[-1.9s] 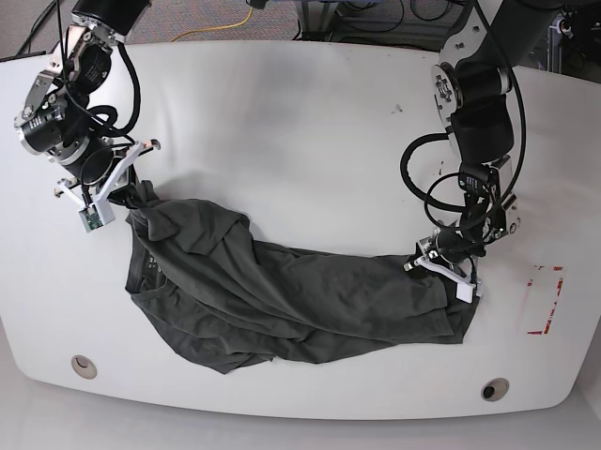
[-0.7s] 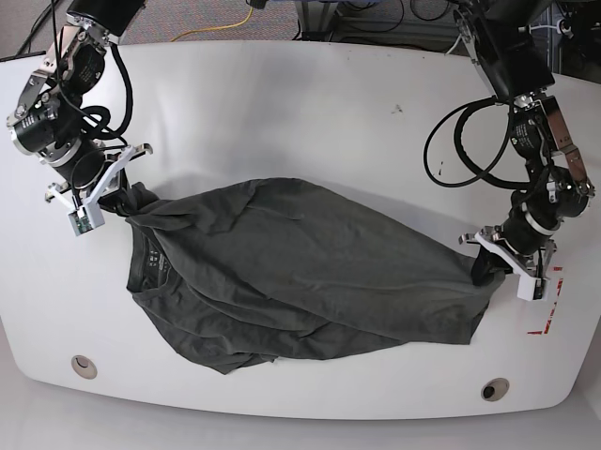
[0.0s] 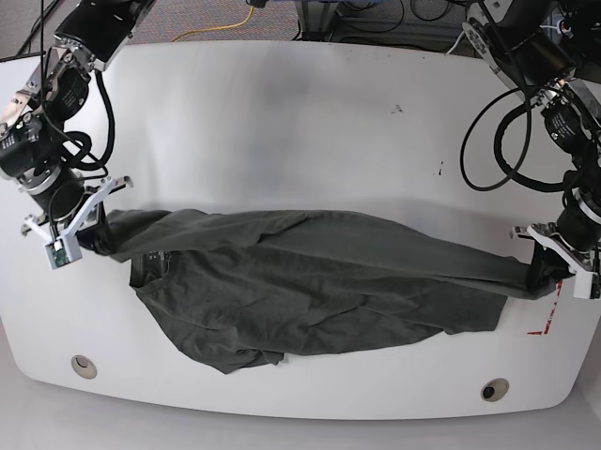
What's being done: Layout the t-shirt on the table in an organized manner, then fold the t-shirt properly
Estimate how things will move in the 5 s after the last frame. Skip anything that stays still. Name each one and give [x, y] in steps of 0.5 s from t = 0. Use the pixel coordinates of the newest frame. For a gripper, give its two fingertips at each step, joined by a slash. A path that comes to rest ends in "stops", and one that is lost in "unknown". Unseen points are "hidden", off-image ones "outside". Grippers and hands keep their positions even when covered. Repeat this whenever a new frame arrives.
dark grey t-shirt: [297, 281] [326, 319] [351, 351] [371, 380] [419, 361] [462, 323] [468, 294] [464, 287] [481, 276] [493, 260] [497, 231]
robot's left gripper: [534, 295]/[533, 295] [566, 367]/[565, 367] outside outside outside outside [590, 383]/[589, 383] [593, 283]/[592, 283] [593, 192]/[592, 192] outside outside
robot's right gripper: [108, 255]/[107, 255] [82, 345]/[81, 345] outside outside outside [53, 439]/[53, 439] [133, 343]/[133, 343] [212, 313]/[191, 321] [305, 288]/[272, 304] [336, 271]/[303, 282] [354, 274]/[322, 284]

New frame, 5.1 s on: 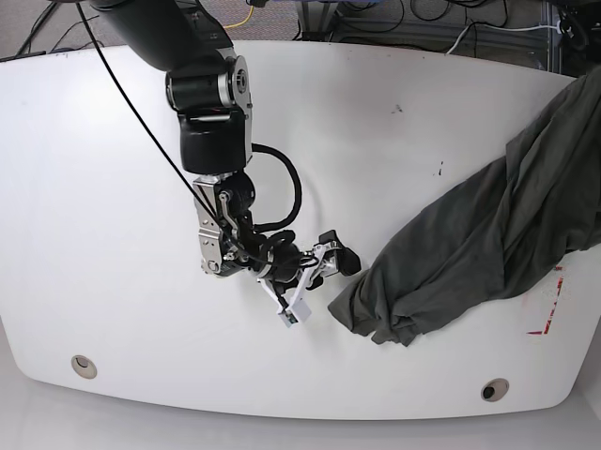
dark grey t-shirt: [498, 225] [500, 217] [500, 218] [500, 219] [500, 219] [500, 219] [500, 219] [500, 219] [500, 214] [496, 219] [487, 232]
robot's left gripper: outside outside outside outside outside outside outside outside outside [580, 115]/[579, 115] [520, 175]/[520, 174]
robot's right gripper: [354, 275]/[322, 285] [374, 266]/[342, 274] [381, 264]/[351, 265] [379, 272]/[350, 265] [413, 238]/[386, 235] [422, 241]/[395, 235] [423, 245]/[395, 239] [420, 248]/[391, 241] [423, 243]/[394, 236] [430, 236]/[401, 231] [403, 249]/[373, 247]

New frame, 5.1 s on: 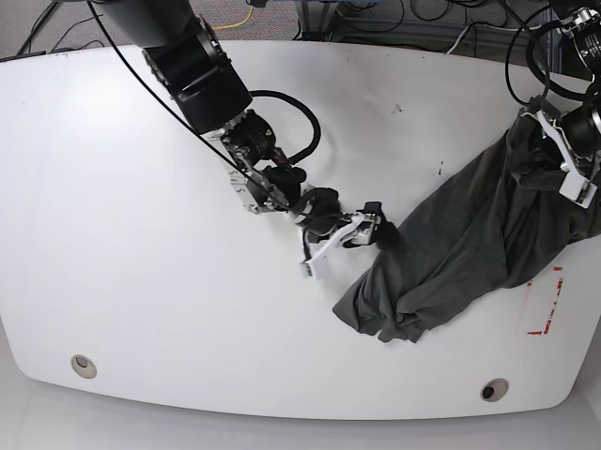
dark grey t-shirt: [485, 234] [467, 242] [430, 214] [408, 204] [394, 202] [394, 199] [394, 197] [394, 197] [381, 198] [347, 202] [319, 200]
robot's left gripper: [507, 177]/[506, 177] [399, 190]/[398, 189] [272, 179]/[271, 179] [215, 193]/[214, 192] [247, 244]/[236, 224] [338, 305]/[312, 278] [525, 258]/[497, 248] [516, 220]/[497, 215] [482, 204]/[463, 200] [421, 219]/[403, 212] [377, 203]/[359, 190]
robot's right gripper: [387, 254]/[358, 250] [282, 293]/[255, 284] [218, 309]/[191, 299] [149, 320]/[124, 309] [135, 310]/[110, 298] [155, 307]/[131, 295] [205, 292]/[179, 285] [217, 283]/[191, 276] [215, 274]/[189, 268] [205, 273]/[179, 266] [208, 272]/[181, 266]

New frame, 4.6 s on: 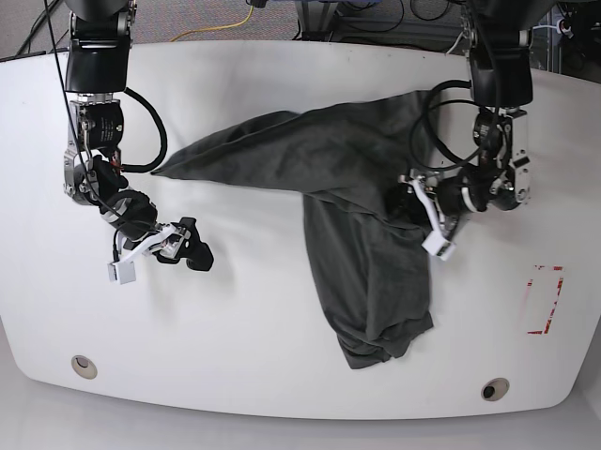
dark grey t-shirt: [340, 202] [314, 199] [303, 198] stops
robot's left gripper: [400, 217]/[383, 209] [384, 207]/[366, 192] [433, 260]/[412, 242] [439, 271]/[416, 255] [439, 263]/[417, 247] [440, 260]/[418, 244] [448, 259]/[426, 243] [463, 256]/[441, 244] [457, 279]/[438, 275] [410, 284]/[393, 283] [388, 280]/[371, 280]
robot's right gripper: [206, 273]/[180, 267] [209, 272]/[183, 266] [173, 264]/[148, 255] [155, 232]/[133, 218] [127, 230]/[106, 213] [145, 205]/[124, 188] [166, 208]/[145, 191] [167, 197]/[166, 196] [172, 199]/[171, 199] [176, 205]/[175, 205] [176, 202]/[175, 202]

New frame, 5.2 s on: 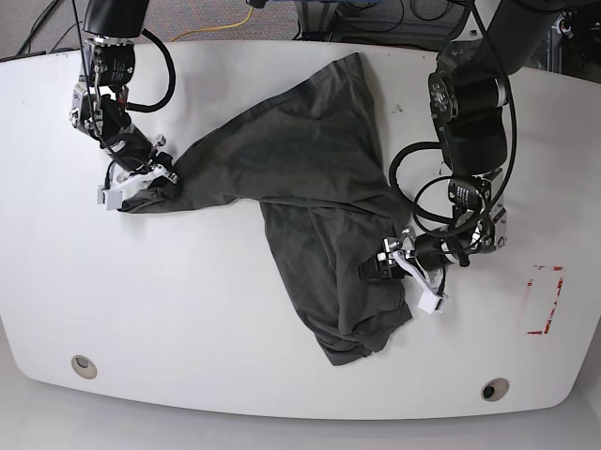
robot's left gripper: [382, 281]/[365, 281] [379, 279]/[367, 280] [415, 281]/[396, 283] [408, 278]/[389, 281] [400, 272]/[382, 277] [382, 281]/[364, 286] [375, 287]/[356, 292] [370, 288]/[353, 294] [370, 291]/[353, 296] [363, 277]/[346, 282] [366, 291]/[347, 293]

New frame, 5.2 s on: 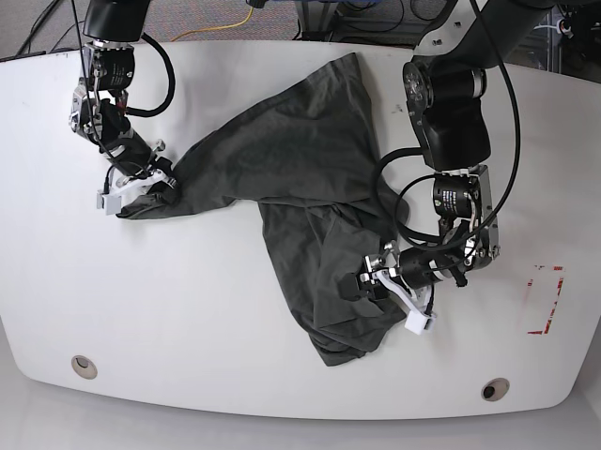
dark grey t-shirt: [304, 196] [304, 196] [304, 196] [303, 196] [301, 197] [301, 203] [302, 230] [266, 278] [218, 307] [175, 305] [171, 305]
robot's left gripper: [365, 297]/[346, 299] [364, 291]/[345, 294] [364, 291]/[345, 293] [350, 282]/[333, 286] [335, 285]/[334, 285] [358, 304]/[357, 304] [415, 338]/[414, 338] [502, 411]/[501, 411] outside [511, 409]/[507, 407] [402, 292]/[392, 288]
robot's right gripper: [175, 207]/[174, 206] [175, 206]/[175, 206] [175, 206]/[175, 206] [175, 206]/[175, 206] [175, 206]/[175, 205] [175, 209]/[174, 208] [164, 263]/[163, 263] [105, 345]/[104, 344] [71, 432]/[70, 432] [86, 423]/[84, 423] [103, 425]/[102, 425]

